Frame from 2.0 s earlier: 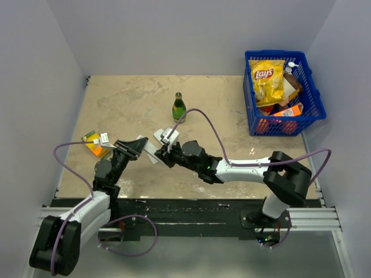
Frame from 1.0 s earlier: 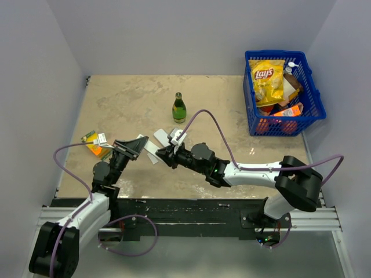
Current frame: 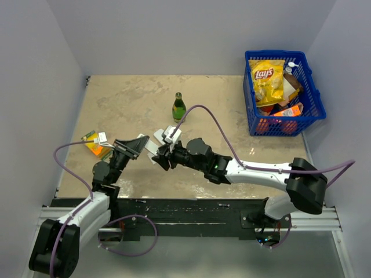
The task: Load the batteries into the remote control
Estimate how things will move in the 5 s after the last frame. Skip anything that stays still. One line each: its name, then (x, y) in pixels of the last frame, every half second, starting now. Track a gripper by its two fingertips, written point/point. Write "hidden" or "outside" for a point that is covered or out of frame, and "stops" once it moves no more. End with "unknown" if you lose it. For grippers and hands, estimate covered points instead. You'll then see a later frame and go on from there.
white remote control: (152, 148) (156, 151) (158, 153) (158, 152) (158, 152) (157, 151) (156, 151) (156, 149) (155, 148) stops
robot's right gripper: (152, 157)/(158, 148) (161, 161)/(167, 143) (166, 172)/(167, 148) (164, 175)/(163, 152) (162, 176)/(160, 155) (162, 178)/(159, 157) (162, 177)/(159, 156) (162, 177)/(159, 155) (161, 177)/(159, 153) stops

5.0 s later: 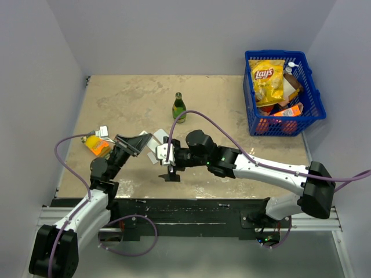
robot's right gripper: (159, 174)/(158, 150) (153, 164)/(155, 139) (163, 171)/(161, 146) (165, 178)/(159, 155) (165, 178)/(160, 156) (166, 179)/(159, 157) (165, 179)/(159, 158) (163, 178)/(157, 157) (163, 178)/(157, 157) (160, 178)/(155, 156) (158, 177)/(153, 156)

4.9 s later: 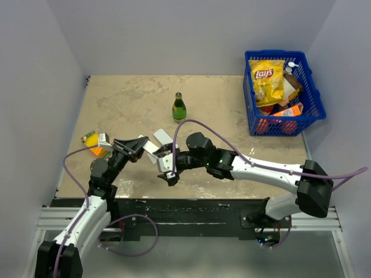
white remote control: (153, 149) (150, 147) (134, 140) (99, 133) (93, 141) (90, 145) (90, 145) (92, 145) (94, 144) stops
small dark battery: (161, 155) (158, 152) (147, 148) (124, 144) hidden hidden hidden hidden hidden hidden hidden
robot's left gripper: (147, 138)/(146, 136) (145, 139)/(144, 137) (138, 127)/(140, 126) (89, 122)/(93, 119) (73, 136)/(77, 133) (77, 136)/(81, 133) (78, 136)/(82, 133) (79, 135)/(84, 133) (82, 133)/(86, 131) stops
robot's right gripper: (158, 177)/(153, 156) (157, 177)/(152, 156) (158, 175)/(157, 151) (139, 141)/(149, 126) (129, 144)/(136, 138) (122, 149)/(128, 143) (125, 144)/(128, 142) (145, 148)/(145, 148) (187, 150)/(188, 150) (188, 158)/(191, 157) (184, 161)/(188, 160)

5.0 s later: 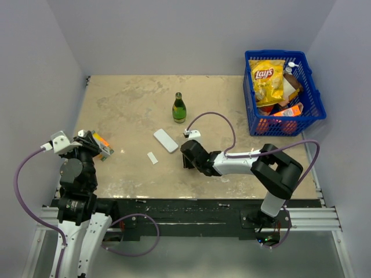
white remote control: (96, 143) (96, 143) (96, 143) (96, 143) (97, 143) (114, 142) (148, 152) (150, 151) stops
small dark battery: hidden hidden hidden hidden hidden (183, 156) (171, 154) (166, 156) (163, 158) (161, 159) (161, 160)
robot's left gripper: (83, 133)/(88, 131) (83, 133)/(88, 131) (84, 133)/(88, 131) (85, 133)/(90, 130) (85, 132)/(90, 130) (99, 129)/(103, 127) (143, 139)/(145, 138) (145, 136)/(146, 137) stops
robot's right gripper: (184, 161)/(188, 160) (176, 161)/(181, 159) (182, 160)/(187, 155) (190, 160)/(193, 155) (187, 158)/(188, 157) (188, 163)/(189, 162) (174, 158)/(175, 157) (169, 162)/(170, 162) (167, 163)/(168, 162) stops

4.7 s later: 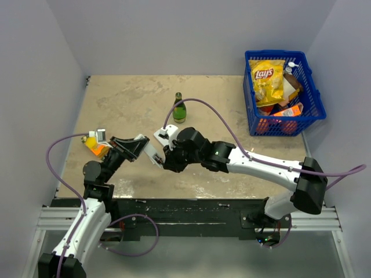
robot's right gripper: (165, 166)/(165, 165) (165, 164)/(165, 163) (164, 163)/(165, 162) (165, 163)/(166, 162) (165, 163)/(166, 162) (165, 162)/(166, 161) (164, 162)/(166, 160) (162, 161)/(167, 156) (163, 154)/(172, 147) (176, 160)/(185, 150) (170, 161)/(178, 152)

